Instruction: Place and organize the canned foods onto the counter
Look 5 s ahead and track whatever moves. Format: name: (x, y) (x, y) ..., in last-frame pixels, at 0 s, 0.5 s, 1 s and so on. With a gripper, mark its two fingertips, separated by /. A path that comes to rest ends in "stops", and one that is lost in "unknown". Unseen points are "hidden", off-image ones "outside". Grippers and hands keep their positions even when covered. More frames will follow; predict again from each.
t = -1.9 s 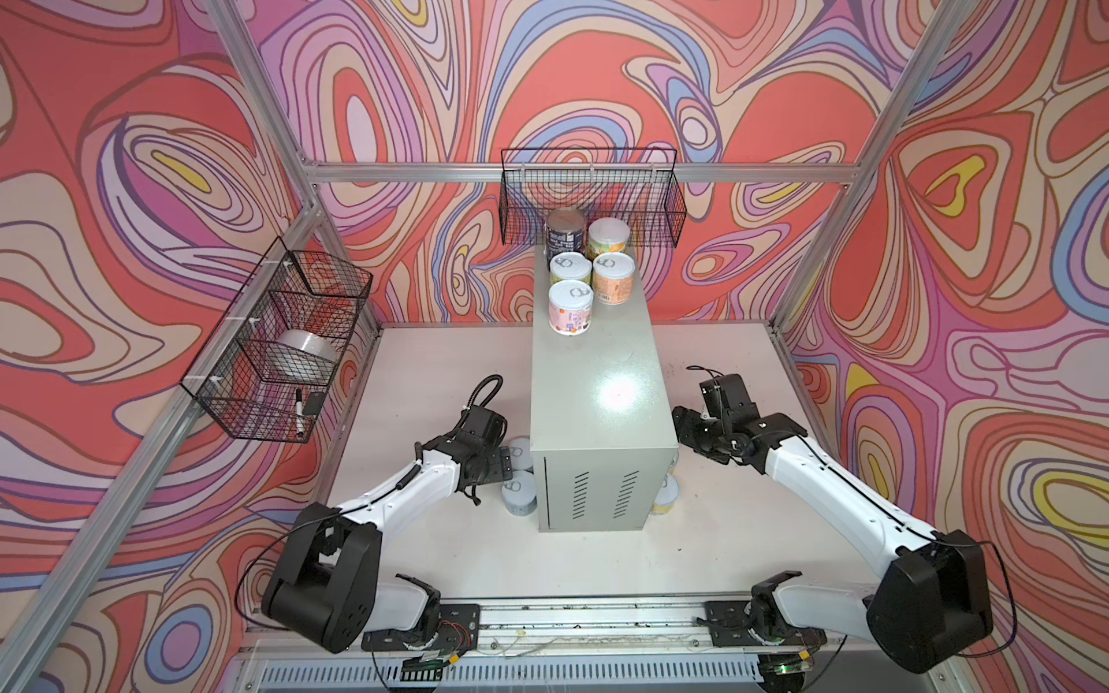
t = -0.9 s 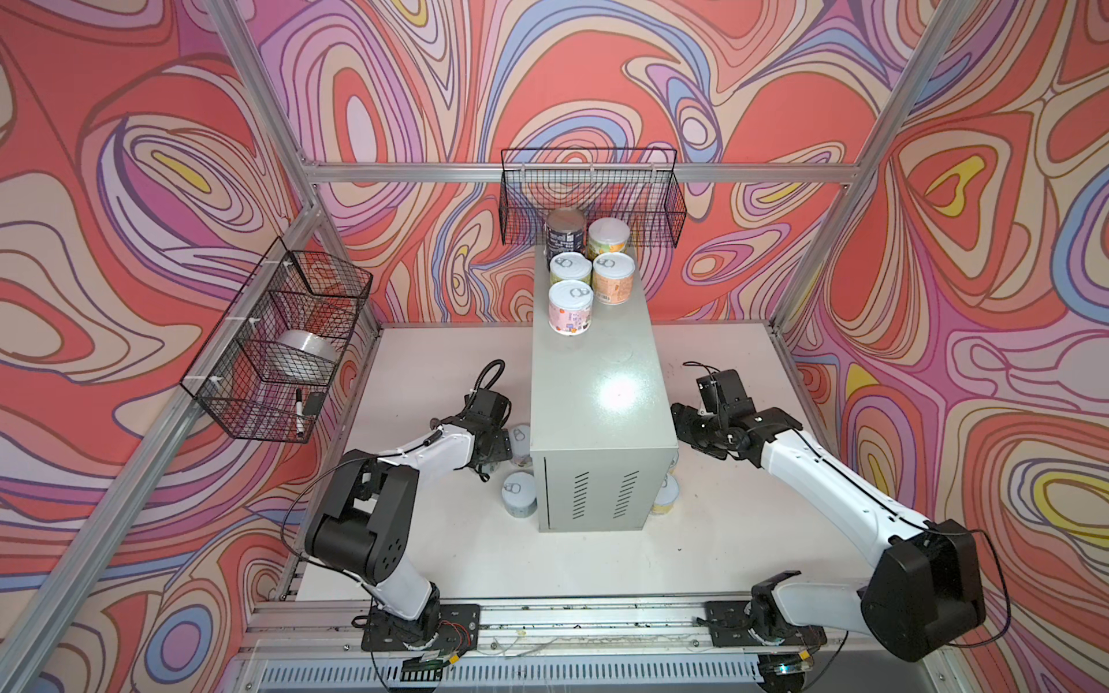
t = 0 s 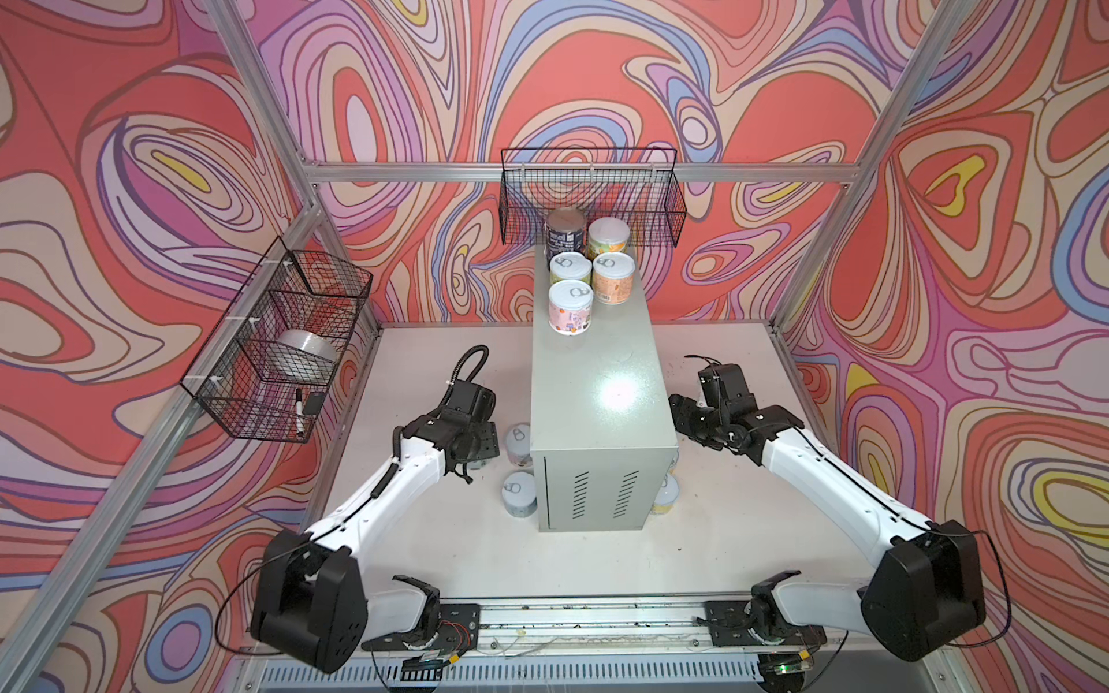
white can with teal printed label: (477, 456) hidden hidden hidden (575, 364) (575, 362) (576, 359) (576, 356) (578, 355) (585, 356) (591, 357)
robot's left gripper: (458, 447)/(489, 441) (438, 401)/(477, 398) (491, 342)/(533, 352) (559, 342)/(597, 357) (567, 343)/(605, 359) (569, 320)/(621, 343) (461, 316)/(522, 328) (451, 359)/(503, 359) (457, 358)/(507, 358) (463, 363)/(510, 364) (466, 363)/(513, 364)
robot's right gripper: (659, 413)/(692, 427) (661, 395)/(694, 408) (668, 385)/(703, 396) (678, 372)/(715, 381) (681, 367)/(718, 376) (683, 346)/(718, 354) (646, 342)/(680, 335) (564, 373)/(603, 348) (558, 367)/(600, 343) (553, 367)/(590, 344) (568, 367)/(600, 349)

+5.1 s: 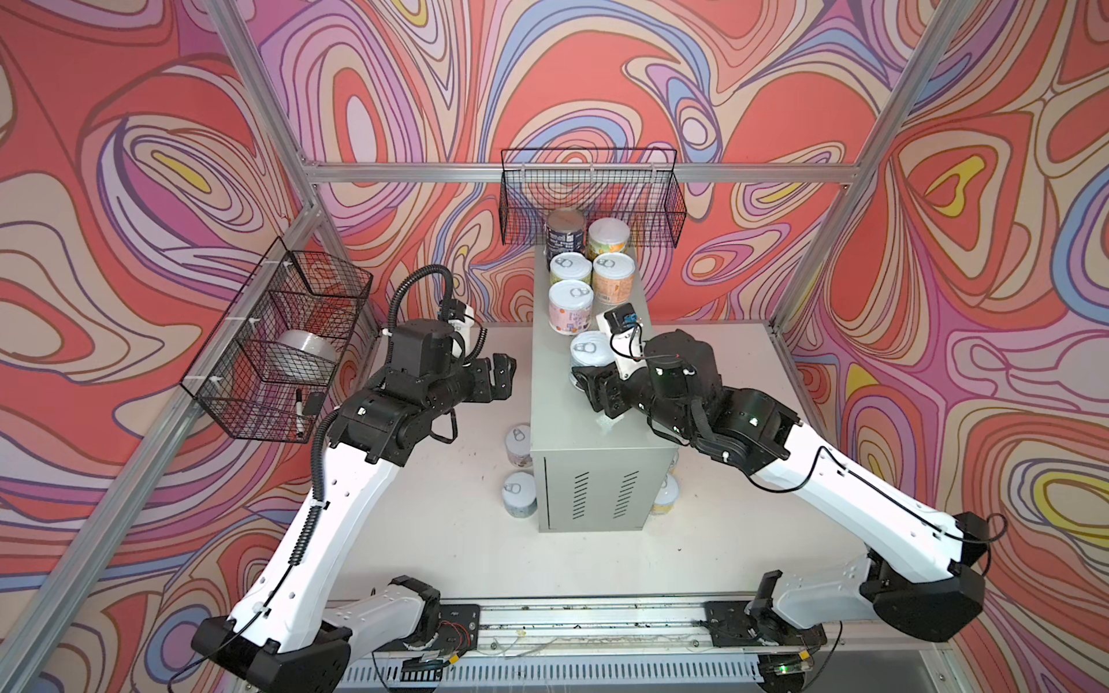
white can with teal printed label: (593, 357) (612, 341) (615, 314) stops
robot's left gripper: (467, 363)/(514, 364) (474, 363)/(520, 363) (477, 364)/(522, 363) (477, 369)/(521, 368) (476, 371)/(520, 370) (478, 374)/(522, 371) (480, 375)/(523, 373) (479, 378)/(524, 376) (466, 390)/(514, 387) (448, 444)/(495, 438) (454, 466)/(499, 459)
robot's right gripper: (577, 370)/(609, 352) (603, 354)/(639, 341) (598, 321)/(633, 311) (597, 317)/(635, 307) (605, 339)/(648, 328) (618, 344)/(636, 341) (609, 337)/(627, 334) (612, 333)/(633, 331) (635, 334)/(666, 333) (699, 397)/(745, 402) (668, 466)/(710, 471)

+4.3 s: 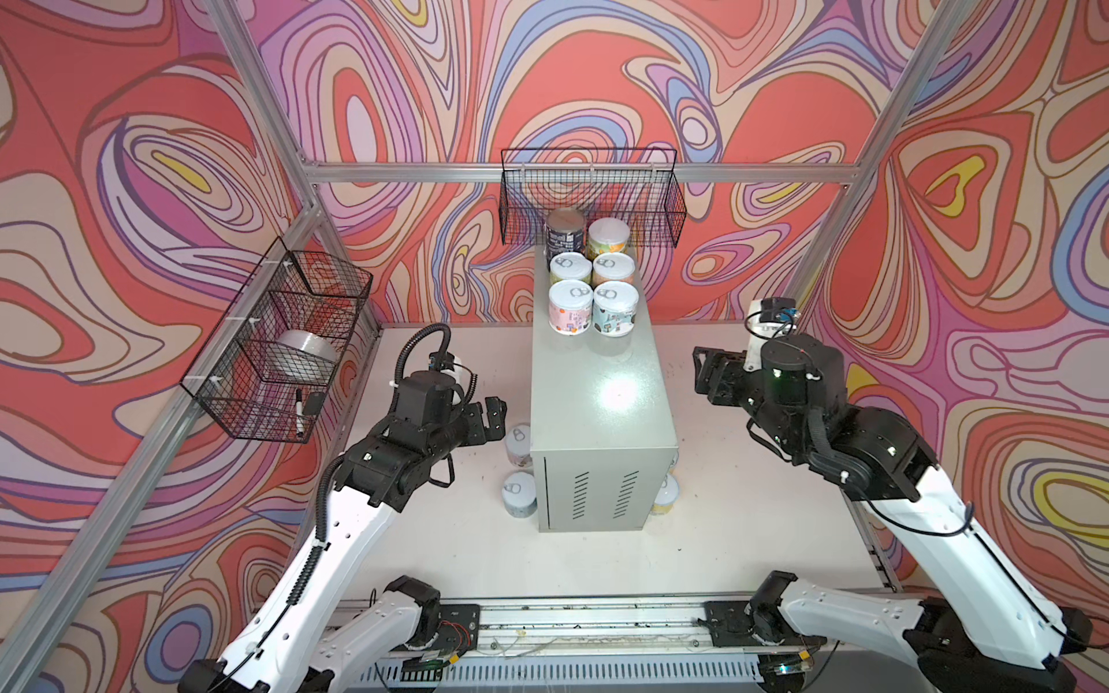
robot's left gripper: (455, 413)/(503, 408) (452, 464)/(497, 456) (456, 462)/(500, 456) (454, 459)/(498, 453) (456, 462)/(500, 455) (458, 461)/(502, 453) (459, 460)/(502, 453) (464, 459)/(506, 453) (467, 444)/(509, 439) (457, 426)/(502, 421) (457, 437)/(502, 432)
robot's right gripper: (696, 353)/(739, 357) (681, 459)/(725, 463) (660, 464)/(699, 471) (648, 453)/(685, 456) (643, 453)/(678, 456) (646, 456)/(680, 459) (650, 454)/(679, 458) (663, 413)/(696, 415) (702, 361)/(742, 361) (662, 346)/(700, 340) (611, 347)/(647, 336)

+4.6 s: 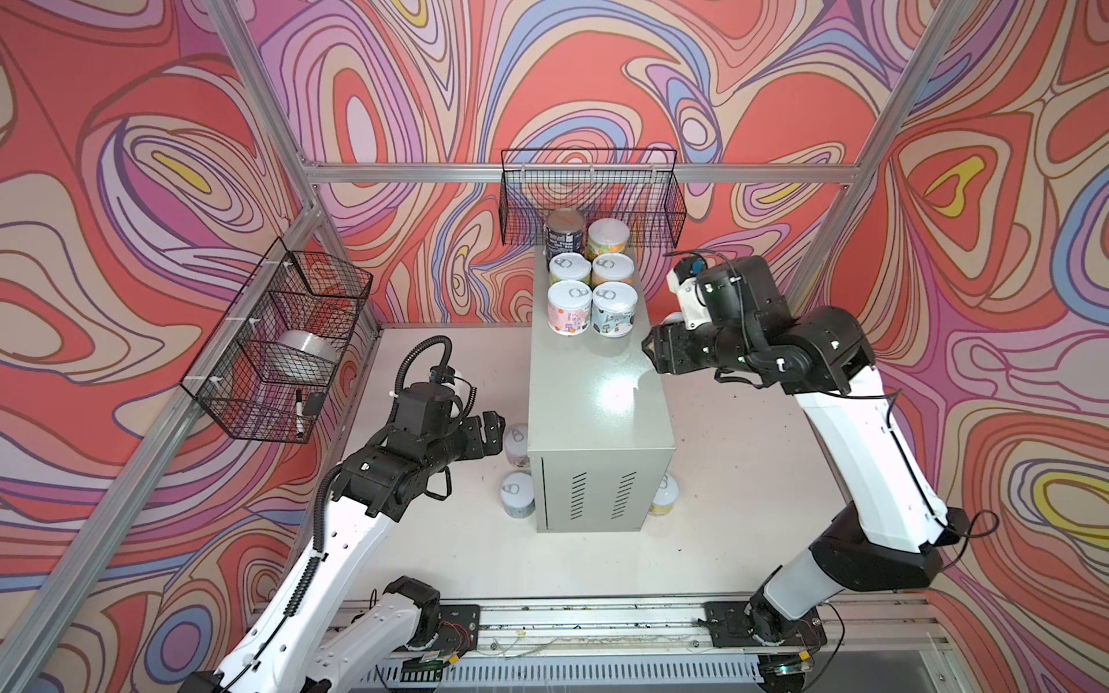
can with yellow fruit label: (672, 340) (654, 343) (635, 347) (627, 348) (627, 348) (629, 348) (627, 345) stops
robot's left gripper: (457, 427)/(502, 422) (457, 438)/(502, 433) (457, 442)/(502, 437) (456, 442)/(501, 437) (456, 439)/(501, 435) (456, 439)/(501, 434) (456, 443)/(501, 438) (457, 442)/(502, 437) (456, 443)/(502, 438) (463, 477)/(509, 476) (470, 503)/(515, 500)
robot's right gripper: (645, 345)/(682, 337) (607, 348)/(644, 337) (606, 349)/(642, 338) (597, 342)/(643, 329) (639, 320)/(679, 311) (630, 360)/(659, 352) (624, 355)/(650, 349) (623, 354)/(648, 347) (622, 354)/(650, 347) (684, 347)/(726, 345) (688, 355)/(731, 355)

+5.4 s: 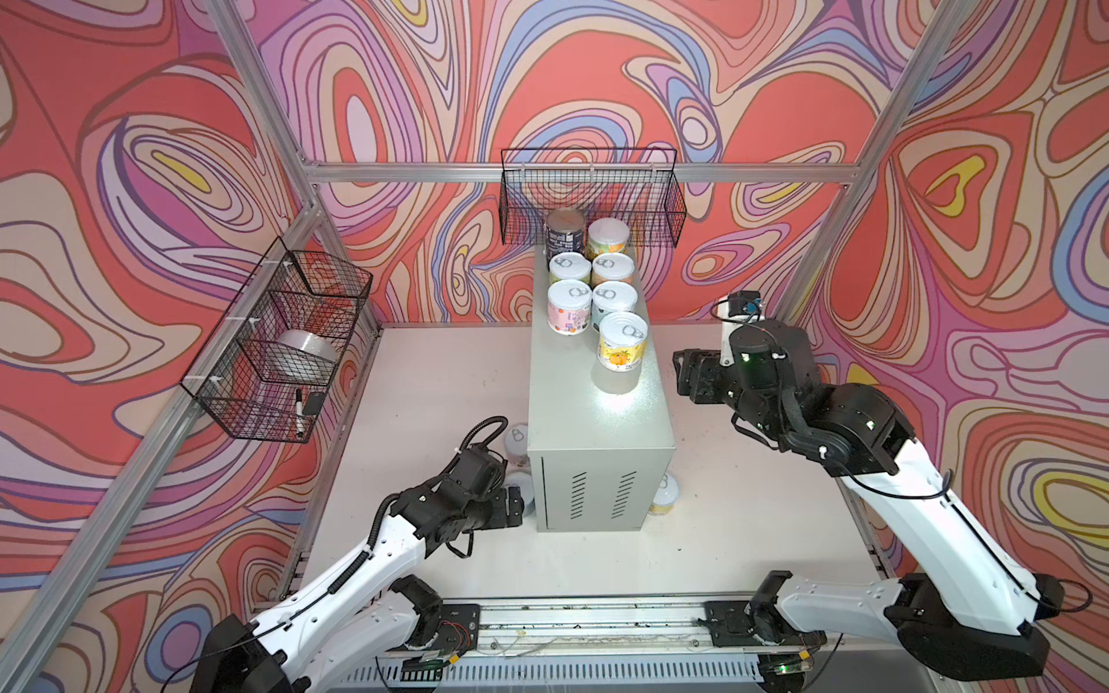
robot's left gripper: (479, 510)/(521, 506) (492, 503)/(532, 500) (489, 495)/(527, 494) (487, 481)/(525, 481) (487, 487)/(521, 487) (488, 490)/(520, 490) (487, 493)/(519, 493) (464, 444)/(501, 446) (455, 391)/(497, 397) (508, 352)/(549, 365) (542, 357)/(581, 373)
robot's right gripper: (676, 356)/(719, 357) (730, 358)/(762, 378) (711, 372)/(738, 391) (708, 376)/(735, 394) (703, 375)/(729, 392) (701, 376)/(726, 393) (699, 382)/(724, 399) (699, 380)/(724, 397) (698, 377)/(723, 393) (703, 370)/(727, 385) (707, 362)/(731, 377)

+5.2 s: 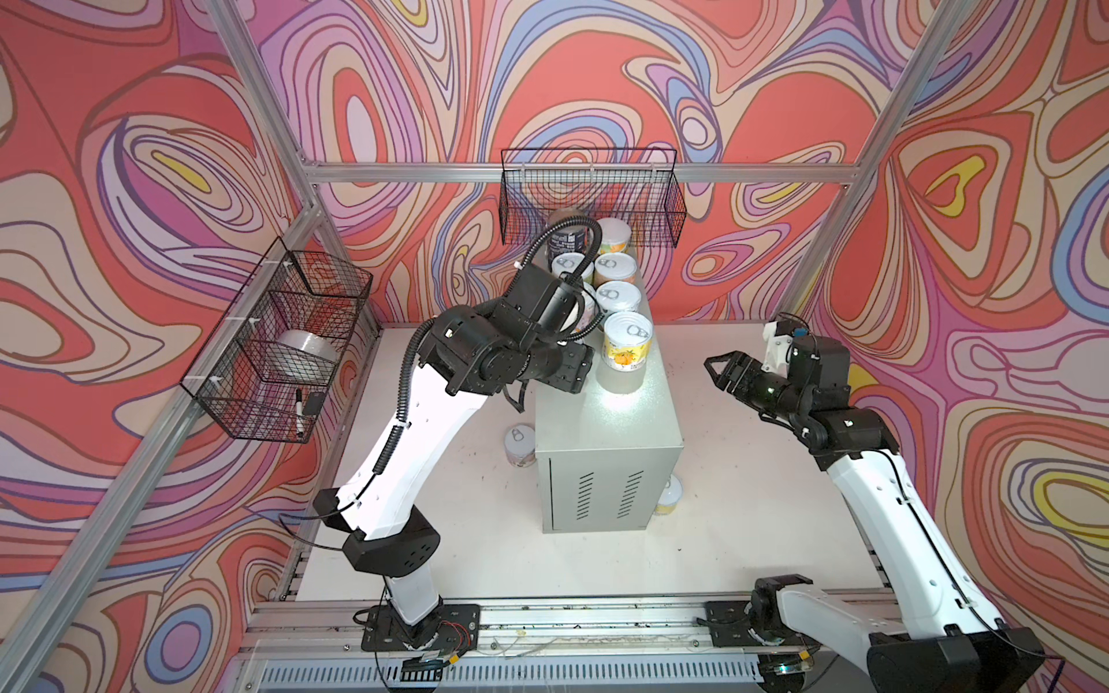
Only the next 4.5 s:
robot's left gripper: (549, 351)/(587, 366) (546, 339)/(598, 362) (526, 314)/(580, 340) (515, 355)/(552, 376) (539, 355)/(568, 372) (554, 353)/(579, 366) (556, 347)/(581, 360) (494, 336)/(550, 356) (453, 400)/(507, 407) (462, 425)/(512, 426)
robot's right gripper: (707, 361)/(730, 376) (707, 360)/(730, 375) (707, 359)/(731, 374) (709, 356)/(731, 369) (708, 356)/(729, 369) (708, 356)/(729, 369) (706, 357)/(727, 370) (706, 367)/(732, 380) (688, 421)/(720, 435) (670, 486)/(706, 497)

